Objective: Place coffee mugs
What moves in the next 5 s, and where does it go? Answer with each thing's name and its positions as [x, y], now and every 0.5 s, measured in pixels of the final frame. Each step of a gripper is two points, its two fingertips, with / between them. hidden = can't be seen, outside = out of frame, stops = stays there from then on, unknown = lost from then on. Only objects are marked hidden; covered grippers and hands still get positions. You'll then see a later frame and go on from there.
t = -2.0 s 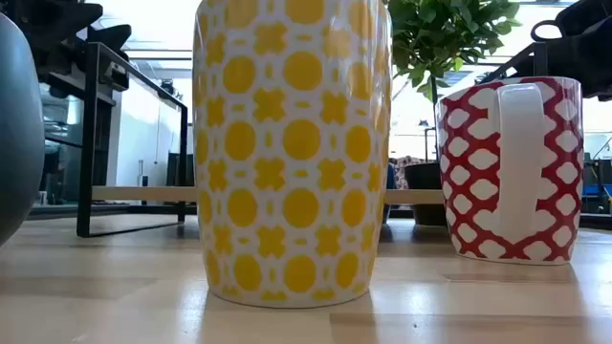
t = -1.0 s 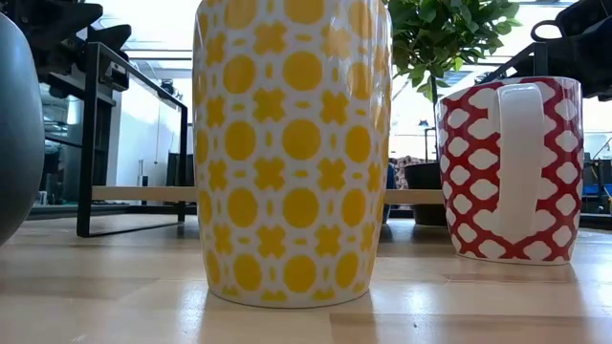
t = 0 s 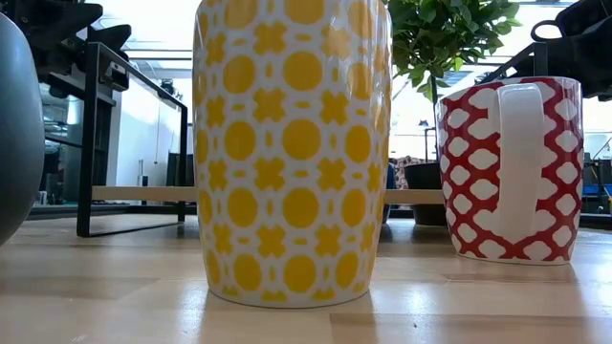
left gripper: [101, 10]/[130, 30] [104, 11]/[131, 31] [108, 13]/[134, 33] [110, 16]/[136, 36] [115, 22]/[139, 41] [124, 29]/[145, 45] [132, 34]/[149, 50] [134, 36]/[151, 52] [137, 39]/[153, 54] stops
right gripper: [499, 88]/[476, 81] [499, 88]/[476, 81] [499, 88]/[476, 81] [499, 88]/[476, 81] [495, 79]/[476, 81] [483, 56]/[475, 80] [496, 34]/[500, 43] [512, 59]/[518, 57] [539, 108]/[525, 103] [550, 133]/[526, 129] [548, 140]/[524, 138]

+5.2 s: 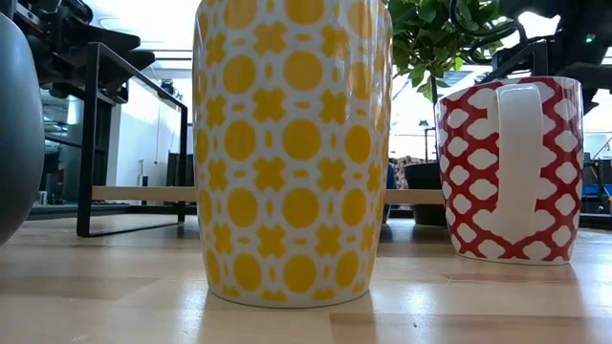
white mug with blue leaves: hidden hidden hidden hidden hidden hidden hidden hidden hidden [590, 55] [498, 23]
left gripper: [140, 41]/[154, 57] [140, 48]/[154, 64] [139, 51]/[154, 66] stops
right gripper: [547, 143]/[524, 141] [547, 141]/[524, 140] [541, 129]/[518, 129] [538, 142]/[515, 141] [535, 161]/[513, 159] [530, 167]/[519, 165] [532, 166]/[526, 164] [549, 140]/[543, 138] [577, 80]/[570, 77] [605, 19]/[598, 16] outside

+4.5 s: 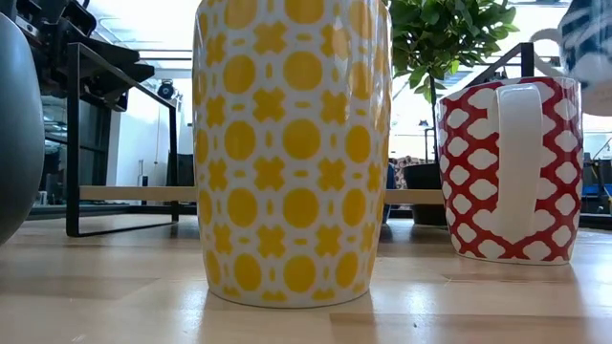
white mug with blue leaves: [590, 55] [498, 23] [420, 17] [380, 50] [377, 91] [382, 133] [388, 148] [401, 149] stops
right gripper: [605, 19]/[598, 16] outside outside [379, 42]/[374, 40] [387, 72]/[382, 70] [398, 109]/[393, 106] [402, 125]/[397, 122] [413, 127]/[408, 124] [417, 123]/[410, 119] [420, 118]/[409, 113] [414, 98]/[410, 94]

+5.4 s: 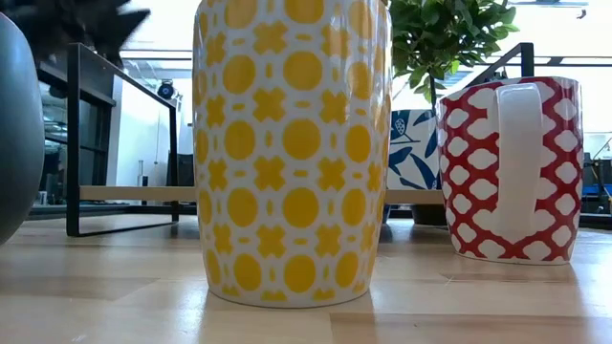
left gripper: [130, 0]/[148, 12] outside [239, 33]/[245, 48] [239, 76]/[247, 84] [256, 84]/[266, 94] [258, 88]/[268, 97] [260, 89]/[269, 97] [262, 89]/[270, 97] [262, 91]/[270, 97] [259, 97]/[264, 101] [258, 98]/[263, 101]

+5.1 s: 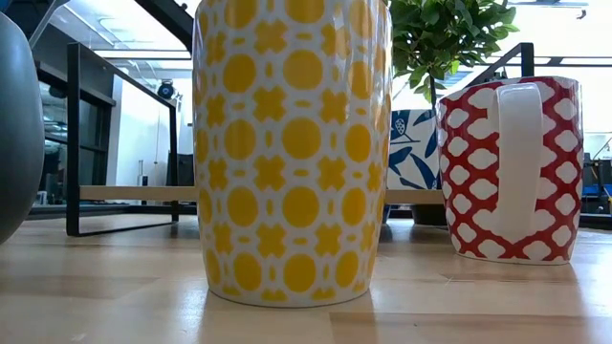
white mug with orange floral pattern: hidden hidden hidden hidden hidden [176, 96] [176, 122] [183, 136] [187, 141] stops
left gripper: [258, 98]/[263, 101] [258, 92]/[263, 94] [266, 41]/[271, 44] [242, 37]/[246, 41] [209, 48]/[213, 52] [190, 67]/[194, 71] [191, 98]/[195, 102] [197, 115]/[201, 118] [200, 120]/[205, 122] [199, 123]/[205, 126] [196, 117]/[208, 119]

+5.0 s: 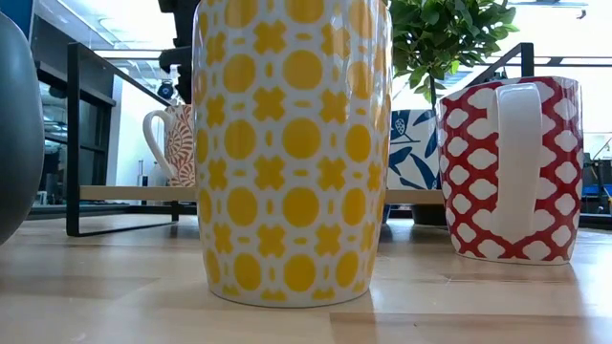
left gripper: [196, 117]/[208, 119] [212, 79]/[223, 85] [233, 43]/[243, 51] outside outside outside [197, 46]/[207, 34] [222, 50]/[233, 44] outside outside [244, 19]/[253, 29]

